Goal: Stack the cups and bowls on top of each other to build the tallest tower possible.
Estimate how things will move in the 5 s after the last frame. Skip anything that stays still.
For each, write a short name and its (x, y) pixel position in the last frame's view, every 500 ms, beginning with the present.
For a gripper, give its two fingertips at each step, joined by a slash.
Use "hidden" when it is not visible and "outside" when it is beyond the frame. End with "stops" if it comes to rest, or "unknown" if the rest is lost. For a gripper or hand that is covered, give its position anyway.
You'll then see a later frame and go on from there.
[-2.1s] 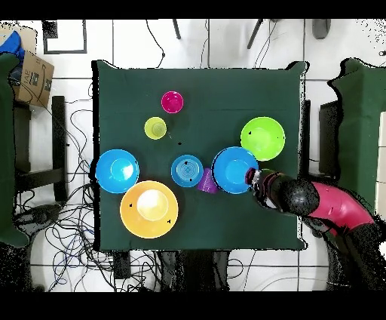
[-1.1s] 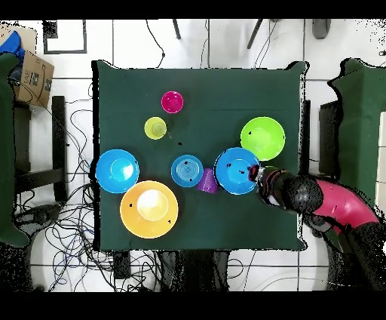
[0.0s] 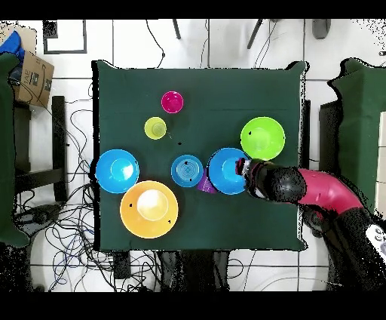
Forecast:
large blue bowl: (231, 171) (224, 163) (211, 141) (212, 139) (209, 139) (209, 139) (209, 139) (207, 139) stops
gripper: (239, 162)/(250, 165) (228, 145)/(240, 148) (234, 130)/(246, 133) (242, 131)/(253, 134) (244, 133)/(256, 136) (241, 134)/(253, 137) (227, 136)/(239, 138) (217, 140)/(228, 142) (218, 143)/(229, 146) (221, 147)/(232, 149) (222, 154)/(233, 157)

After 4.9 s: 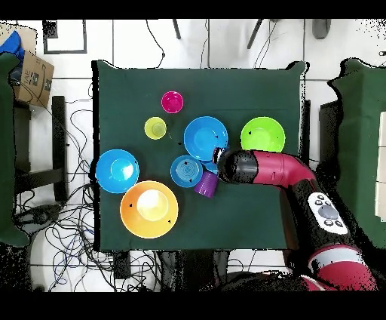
small shallow blue bowl: (216, 160) (218, 161) (220, 162) (220, 163) (223, 166) (226, 173) stops
purple ribbed cup: (206, 184) (206, 185) (206, 185) (205, 186) (205, 187) (203, 189) stops
gripper: (222, 154)/(234, 157) (223, 159)/(234, 162) (225, 162)/(236, 165) (223, 167)/(235, 169) (225, 173)/(236, 176) (228, 187)/(240, 190) (237, 200)/(249, 204) (240, 208)/(252, 213) (237, 210)/(248, 214) (230, 200)/(242, 204) (229, 174)/(240, 178)

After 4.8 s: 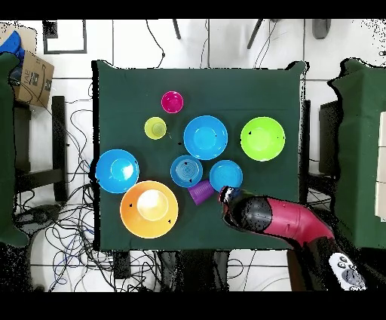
gripper: (229, 191)/(240, 196) (231, 166)/(241, 171) (227, 161)/(237, 166) (222, 154)/(232, 160) (207, 148)/(218, 153) (198, 142)/(208, 147) (198, 140)/(208, 146) (201, 140)/(211, 146) (201, 140)/(210, 146) (203, 131)/(212, 137) (200, 123)/(210, 130)

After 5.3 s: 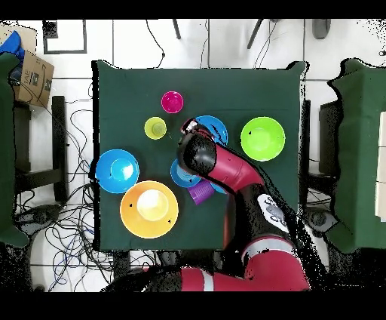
gripper: (196, 120)/(206, 127) (190, 118)/(200, 126) (190, 123)/(200, 130) (194, 128)/(203, 135) (194, 132)/(202, 139) (194, 126)/(202, 133) (193, 119)/(203, 126) (190, 118)/(200, 125) stops

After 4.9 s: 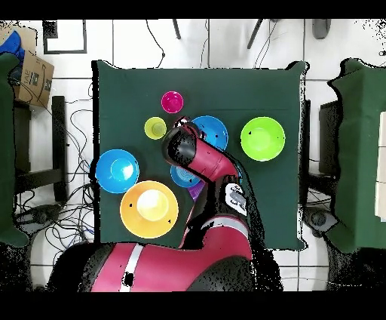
large blue bowl: (207, 138) (207, 138) (208, 138) (212, 138) (218, 135) (223, 135) (221, 138) (216, 144) (213, 149) (212, 153) (215, 159)
gripper: (191, 120)/(199, 127) (188, 123)/(196, 130) (188, 127)/(197, 133) (197, 124)/(199, 125) (203, 124)/(204, 124) (207, 123)/(208, 124) (206, 125)/(207, 125) (202, 127)/(202, 127) (198, 131)/(198, 131) (197, 139)/(197, 139) (200, 144)/(200, 144)

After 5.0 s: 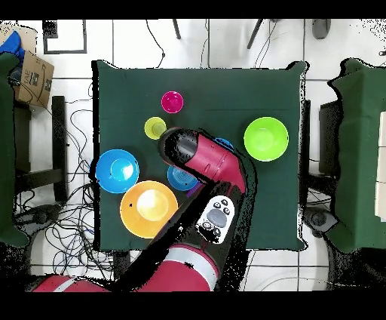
large blue bowl: (215, 159) (217, 161) (218, 162) (217, 162) (230, 165) (240, 170) (245, 169) (246, 168) (244, 168) (240, 167) (239, 167)
gripper: (200, 144)/(200, 144) (203, 145)/(203, 145) (203, 147)/(203, 147) (203, 144)/(203, 144) (216, 150)/(216, 150) (227, 156)/(227, 156) (229, 154)/(229, 154) (230, 153)/(230, 153) (227, 153)/(227, 153) (222, 152)/(222, 152) (221, 152)/(221, 152)

